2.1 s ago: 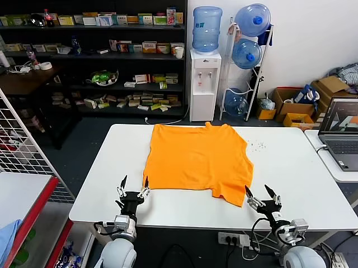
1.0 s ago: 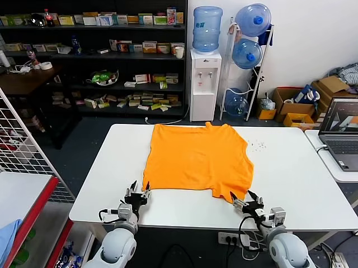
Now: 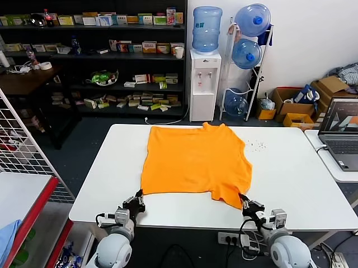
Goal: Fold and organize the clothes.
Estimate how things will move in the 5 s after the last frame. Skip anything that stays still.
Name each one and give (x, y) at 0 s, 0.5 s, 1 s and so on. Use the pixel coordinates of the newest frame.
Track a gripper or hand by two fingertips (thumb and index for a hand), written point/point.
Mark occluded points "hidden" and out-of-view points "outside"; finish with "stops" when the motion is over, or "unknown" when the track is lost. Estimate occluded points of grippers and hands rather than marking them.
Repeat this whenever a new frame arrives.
orange T-shirt: (197, 163) (197, 166) (197, 169) (197, 165) (196, 160) (196, 160) (196, 160) (196, 160) (195, 165) (194, 175) (194, 184)
white plastic basket of goods: (12, 146) (12, 146) (12, 146) (12, 146) (12, 146) (9, 145) (2, 143) (2, 105) (13, 77) (40, 92) (70, 117)
human hand on the right: outside outside outside outside outside outside outside outside (21, 67)/(19, 74) (48, 82)/(46, 89) (85, 105)/(84, 113)
robot's left gripper: (141, 190)/(142, 190) (135, 188)/(136, 188) (137, 186)/(139, 186) (138, 174)/(139, 174) (143, 167)/(144, 167) (142, 166)/(149, 168) (135, 173)/(152, 178) (138, 177)/(149, 179) (141, 184)/(142, 184) (134, 196)/(136, 196) (130, 204)/(137, 206)
robot's right gripper: (242, 195)/(240, 195) (248, 204)/(247, 205) (247, 194)/(246, 195) (247, 172)/(246, 172) (239, 159)/(237, 159) (247, 160)/(238, 162) (261, 177)/(242, 181) (257, 184)/(248, 186) (257, 188)/(256, 189) (260, 205)/(258, 206) (263, 203)/(253, 206)

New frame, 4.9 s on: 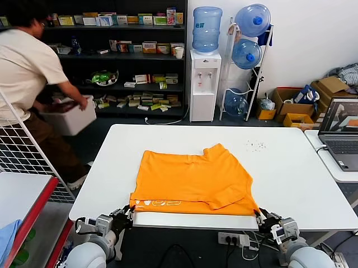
orange T-shirt: (194, 184) (194, 184) (194, 184) (194, 184) (194, 183) (194, 182) (191, 179) (191, 185) (190, 193) stops
white plastic basket of goods: (68, 115) (76, 124) stops
human hand on the right: (84, 102)/(83, 110) (89, 116)/(89, 123) (127, 122)/(125, 128) (197, 106)/(195, 110) outside outside outside outside outside outside outside
robot's left gripper: (132, 205)/(136, 206) (125, 195)/(142, 200) (134, 164)/(153, 168) (140, 148)/(157, 151) (143, 151)/(158, 155) (149, 155)/(155, 156) (145, 153)/(146, 153) (141, 161)/(142, 161) (138, 183)/(139, 183) (128, 187)/(139, 189) (127, 194)/(138, 194)
robot's right gripper: (262, 207)/(254, 209) (267, 182)/(247, 187) (261, 157)/(242, 160) (248, 149)/(232, 150) (234, 154)/(220, 155) (226, 153)/(222, 153) (229, 149)/(228, 149) (242, 167)/(240, 167) (246, 190)/(244, 190) (251, 195)/(238, 199) (254, 197)/(234, 203)

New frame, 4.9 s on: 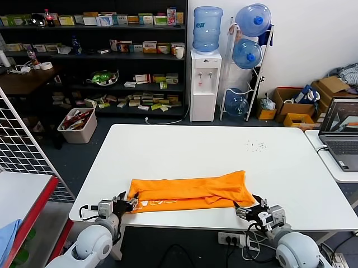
orange T-shirt: (190, 193) (189, 193) (158, 187) (153, 185) (164, 186) (168, 188) (168, 189) (168, 189) (168, 189) (167, 188) (157, 187)
robot's left gripper: (125, 193)/(139, 194) (133, 193)/(136, 193) (104, 176)/(106, 176) (110, 170)/(111, 170) (153, 175)/(155, 175) (184, 178)/(188, 178) (176, 174)/(191, 174) (141, 178)/(159, 181) (132, 181)/(148, 182) (141, 185)/(150, 185) (144, 184)/(146, 184)
robot's right gripper: (254, 197)/(234, 202) (254, 195)/(234, 200) (256, 185)/(235, 190) (256, 184)/(235, 189) (258, 184)/(238, 189) (258, 184)/(238, 188) (257, 182)/(236, 187) (258, 185)/(238, 190) stops

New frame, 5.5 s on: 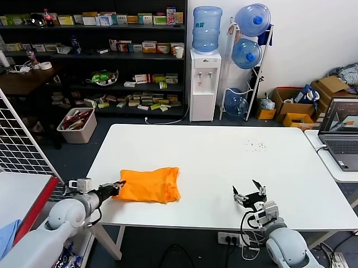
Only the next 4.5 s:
orange T-shirt: (148, 185) (99, 170) (58, 154) (81, 167) (110, 173) (142, 179) (163, 178) (176, 177) stops
robot's left gripper: (128, 182)/(130, 182) (80, 165)/(82, 165) (46, 141)/(48, 142) (73, 157)/(75, 158) (112, 168)/(114, 168) (159, 175)/(161, 175) (192, 172)/(195, 172) (187, 165)/(202, 165) (140, 169)/(160, 173) (118, 169)/(139, 174)
robot's right gripper: (255, 182)/(235, 187) (247, 179)/(227, 185) (247, 180)/(227, 185) (248, 183)/(228, 189) (251, 184)/(231, 189) (257, 184)/(237, 189) (269, 186)/(248, 191) (269, 181)/(249, 186) (272, 176)/(250, 179) (279, 176)/(257, 177)

